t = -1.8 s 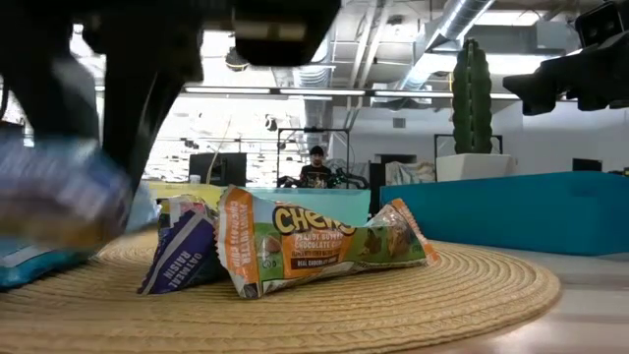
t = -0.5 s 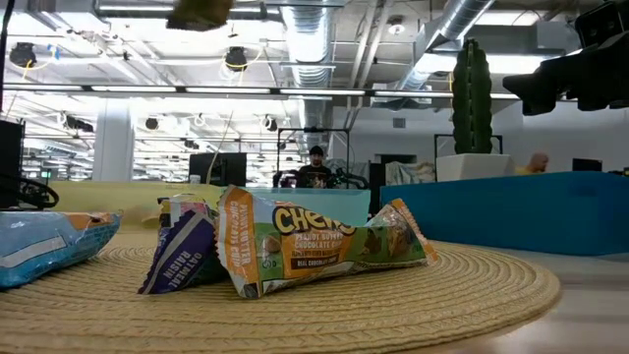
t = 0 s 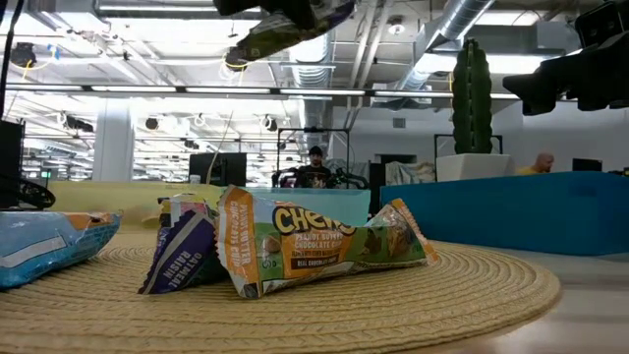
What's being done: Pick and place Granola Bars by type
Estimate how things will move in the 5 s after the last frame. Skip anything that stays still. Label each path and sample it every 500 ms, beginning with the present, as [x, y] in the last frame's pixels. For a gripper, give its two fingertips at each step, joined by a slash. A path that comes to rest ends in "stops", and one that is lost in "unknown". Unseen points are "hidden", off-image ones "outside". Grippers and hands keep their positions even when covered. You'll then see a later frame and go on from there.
light blue and purple granola bar: [291, 29] [292, 56] [292, 84] [293, 112] [299, 141] [295, 163] [292, 186] [289, 205] hidden hidden hidden
robot's left gripper: [305, 33]/[306, 31] [315, 58]/[317, 56] [310, 93]/[312, 93] [295, 112]/[298, 111] [299, 146]/[301, 146] [293, 189]/[295, 190] [280, 194]/[285, 195] [275, 190]/[284, 193] [311, 163]/[319, 165] [377, 129]/[380, 130] [404, 102]/[403, 102]

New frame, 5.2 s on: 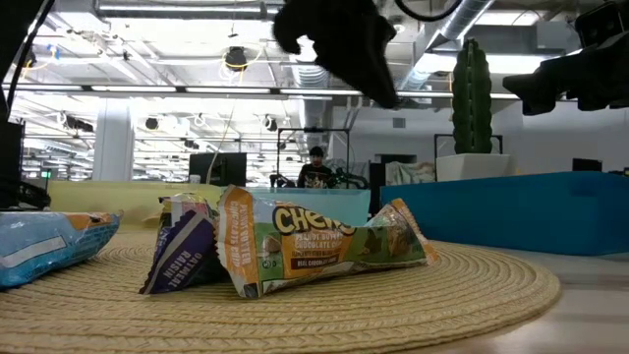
purple oatmeal raisin granola bar: [192, 245] [192, 245] [192, 245] [192, 245] [192, 245] [192, 245] [192, 245] [196, 245] [215, 246] [241, 248] [235, 247]
orange and green Chewy granola bar: [322, 242] [322, 242] [322, 242] [322, 242] [322, 242] [322, 242] [322, 242] [325, 242] [337, 245] [358, 247] [358, 247]
round woven placemat: [263, 293] [263, 293] [263, 293] [263, 293] [263, 293] [263, 293] [263, 293] [265, 293] [272, 294] [290, 298] [290, 298]
robot's left gripper: [396, 104]/[392, 106] [367, 118]/[353, 122] [318, 125]/[297, 127] [262, 89]/[227, 93] [199, 150]/[165, 167] [201, 157]/[173, 182] [199, 135]/[147, 182] [252, 170]/[184, 233] [252, 209]/[182, 265] [248, 227]/[194, 272] [222, 248]/[214, 254]

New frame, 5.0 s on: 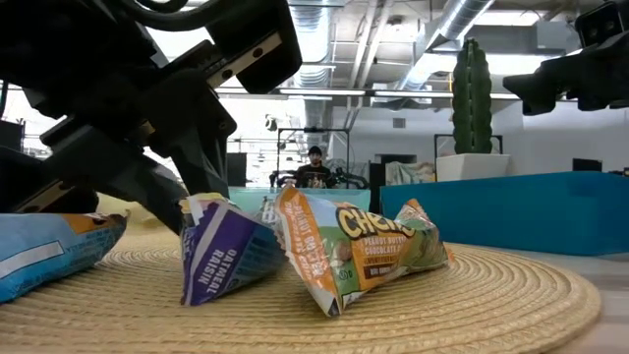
purple oatmeal raisin granola bar: [235, 247] [267, 241] [316, 202] [303, 215] [291, 227] stops
orange and green Chewy granola bar: [358, 247] [358, 247] [358, 247] [352, 242] [347, 238] stops
large blue snack bar with orange patch: [46, 252] [47, 252] [49, 253] [61, 253] [71, 253] stops
round woven placemat: [290, 298] [290, 298] [290, 298] [261, 291] [236, 284] stops
robot's left gripper: [222, 248]/[214, 254] [251, 236]/[251, 236] [298, 195]/[298, 195] [296, 218]/[296, 218] [294, 225]/[290, 230] [288, 202]/[274, 216] [278, 183]/[259, 193] [282, 211]/[258, 220] [301, 224]/[266, 240] [303, 225]/[263, 241] [287, 232]/[283, 233]

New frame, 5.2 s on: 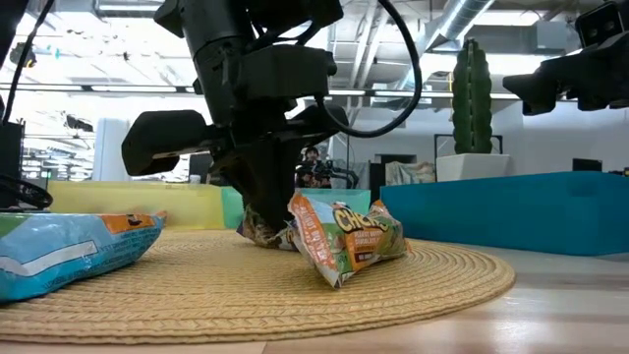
purple oatmeal raisin granola bar: [294, 227] [298, 200] [303, 179] [303, 152] [301, 132] [299, 138] [297, 148] [292, 185] [290, 206] [289, 211] [290, 212]
robot's left gripper: [285, 234]/[284, 234] [287, 198]/[287, 198] [287, 173]/[287, 173] [294, 147]/[294, 147] [294, 126]/[294, 126] [298, 126]/[298, 126] [291, 147]/[291, 147] [279, 178]/[279, 178] [279, 196]/[279, 196] [280, 195]/[286, 196] [303, 163]/[310, 164]

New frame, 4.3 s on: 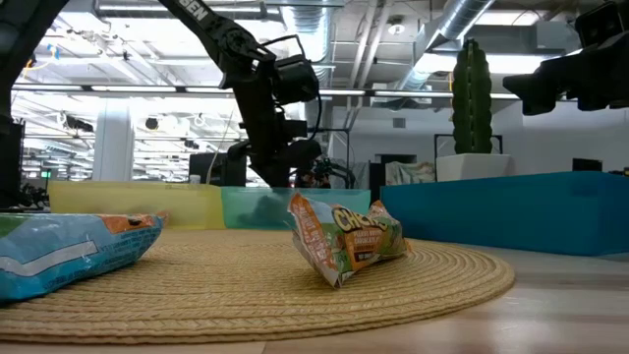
robot's left gripper: [282, 196]/[283, 196] [291, 182]/[299, 183] [322, 133]/[326, 134] [334, 100]/[328, 93] [272, 50]/[256, 23] [129, 13]/outside [136, 63]/[138, 26] [132, 95]/[140, 79] [115, 151]/[110, 132] [104, 138]/[84, 123] [123, 102]/[100, 94]

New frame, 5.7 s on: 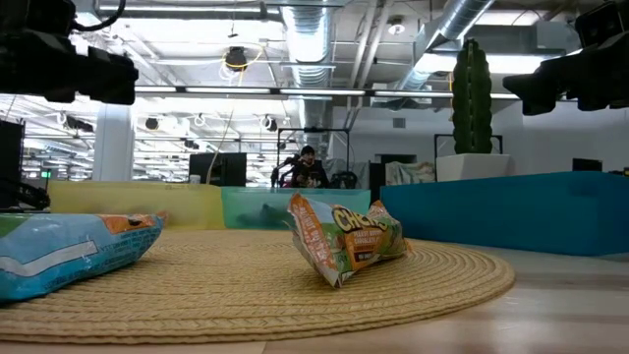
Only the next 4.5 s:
robot's left gripper: [136, 77]/[117, 73] [151, 67]/[139, 63] stops
robot's right gripper: [534, 74]/[503, 83] [534, 74]/[503, 83] [534, 74]/[503, 83] [534, 74]/[503, 83] [534, 63]/[503, 83] [508, 26]/[485, 62] [469, 41]/[437, 58] [431, 96]/[397, 87] [415, 103]/[369, 91] [424, 190]/[359, 166]

